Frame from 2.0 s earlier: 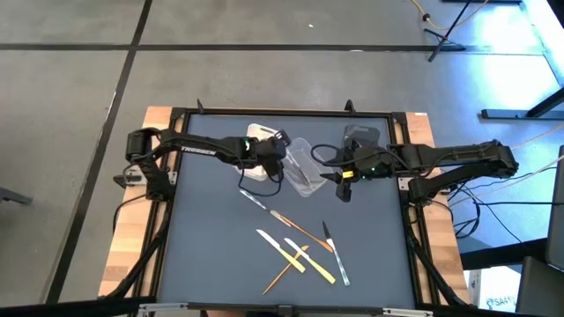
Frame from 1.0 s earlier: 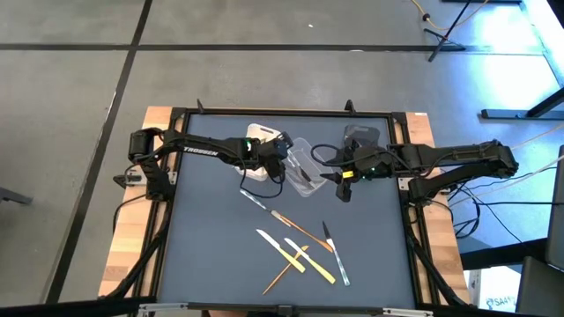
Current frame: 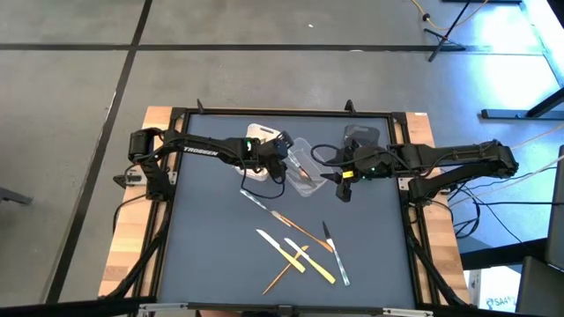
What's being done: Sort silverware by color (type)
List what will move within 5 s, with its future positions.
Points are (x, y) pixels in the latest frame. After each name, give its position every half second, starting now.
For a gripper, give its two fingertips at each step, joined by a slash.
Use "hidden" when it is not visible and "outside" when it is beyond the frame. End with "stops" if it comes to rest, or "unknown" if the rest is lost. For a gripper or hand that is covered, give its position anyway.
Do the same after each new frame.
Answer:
robot's left gripper: (283, 148)/(281, 150) (284, 149)/(281, 152) (285, 151)/(282, 154) (288, 154)/(285, 157) (289, 160)/(287, 164) (290, 185)/(288, 189) (291, 209)/(290, 214) (293, 221)/(290, 231) (288, 244)/(284, 252) (286, 251)/(282, 258) (287, 251)/(282, 259)

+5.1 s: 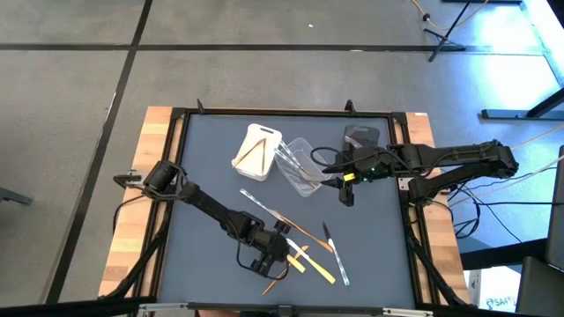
knife with yellow handle: (281, 251) (281, 252) (282, 243) (285, 220) (287, 192) (288, 186) (288, 181) stops
robot's left gripper: (286, 251)/(282, 258) (285, 254)/(283, 256) (284, 249)/(283, 251) (289, 218)/(289, 220) (293, 191)/(292, 193) (294, 184)/(293, 186) (296, 184)/(295, 185) (295, 181)/(294, 183) stops
robot's right gripper: (322, 182)/(323, 173) (322, 182)/(323, 173) (322, 182)/(323, 173) (322, 187)/(323, 179) (320, 190)/(321, 183) (310, 194)/(312, 187) (307, 197)/(309, 191) (307, 200)/(310, 193) (308, 198)/(310, 194) stops

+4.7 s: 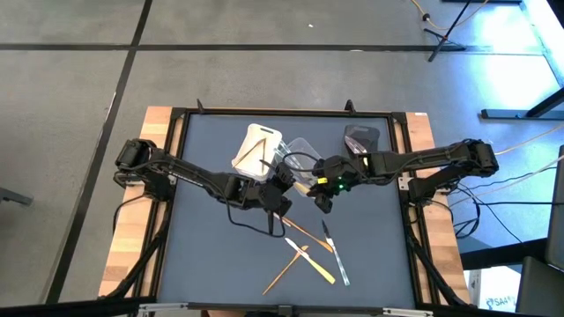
knife with yellow handle: (287, 179) (286, 180) (286, 180) (286, 180) (287, 180) (290, 179) (291, 179) (291, 179) (300, 171) (320, 166) (340, 161)
robot's left gripper: (295, 179)/(294, 181) (296, 178)/(293, 183) (296, 180)/(294, 185) (297, 180)/(294, 185) (298, 182)/(296, 184) (301, 181)/(300, 183) (302, 181)/(301, 183) (302, 180)/(300, 183) (298, 183)/(297, 186) (285, 178)/(285, 183) (280, 187)/(280, 192)
robot's right gripper: (309, 195)/(309, 194) (309, 195)/(309, 194) (309, 194)/(309, 193) (309, 194)/(309, 193) (309, 194)/(309, 194) (307, 195)/(309, 192) (308, 196)/(309, 192) (309, 195)/(309, 194) (315, 189)/(316, 188) (352, 176)/(353, 175) (380, 171)/(381, 171)

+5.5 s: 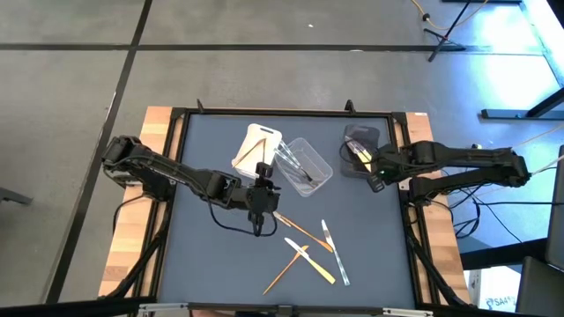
robot's left gripper: (281, 188)/(280, 193) (281, 188)/(280, 193) (281, 188)/(280, 193) (281, 188)/(280, 193) (281, 188)/(280, 193) (281, 188)/(280, 193) (281, 188)/(280, 193) (281, 188)/(280, 193) (279, 195)/(278, 200) (263, 195)/(262, 200) (253, 196)/(252, 201)
robot's right gripper: (383, 175)/(384, 175) (372, 178)/(373, 178) (371, 176)/(372, 175) (369, 176)/(371, 175) (366, 175)/(368, 174) (364, 177)/(370, 174) (364, 177)/(371, 174) (368, 179)/(375, 176) (367, 175)/(374, 173) (344, 156)/(347, 153) (330, 174)/(333, 168)

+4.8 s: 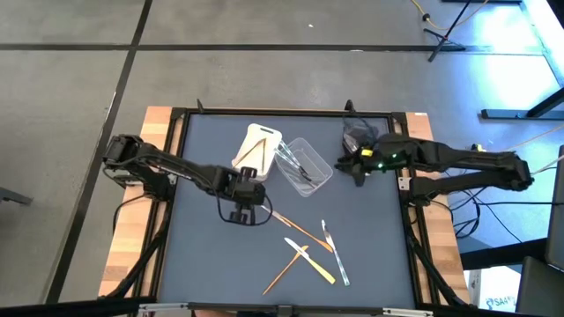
knife with pale patterned handle: (265, 208) (265, 208) (265, 208) (265, 208) (266, 206) (268, 204) (268, 203) (274, 203) (284, 203) (291, 179) (279, 149)
robot's left gripper: (256, 196)/(254, 200) (253, 193)/(252, 198) (251, 192)/(250, 200) (250, 193)/(249, 201) (249, 197)/(248, 203) (248, 200)/(247, 203) (248, 200)/(247, 202) (253, 199)/(252, 202) (262, 200)/(261, 202) (263, 169)/(262, 171) (257, 139)/(257, 141)
robot's right gripper: (336, 165)/(338, 161) (323, 177)/(327, 172) stops

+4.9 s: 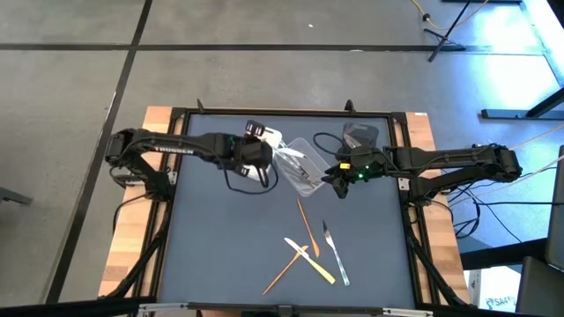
knife with pale patterned handle: (278, 149) (285, 151) (289, 156) (291, 162) stops
robot's left gripper: (258, 142)/(257, 144) (266, 135)/(265, 137) (271, 143)/(270, 144) (276, 149)/(275, 151) (280, 154)/(278, 155) (282, 158)/(279, 160) (282, 158)/(279, 160) (287, 162)/(284, 165) (291, 176)/(288, 178) (286, 177)/(283, 181) (262, 172)/(261, 176)
robot's right gripper: (322, 179)/(325, 173) (322, 179)/(325, 173) (322, 179)/(326, 173) (322, 179)/(326, 173) (322, 179)/(326, 173) (322, 179)/(326, 173) (322, 179)/(326, 173) (322, 179)/(326, 173) (322, 179)/(326, 173) (322, 179)/(325, 173) (317, 191)/(319, 184)

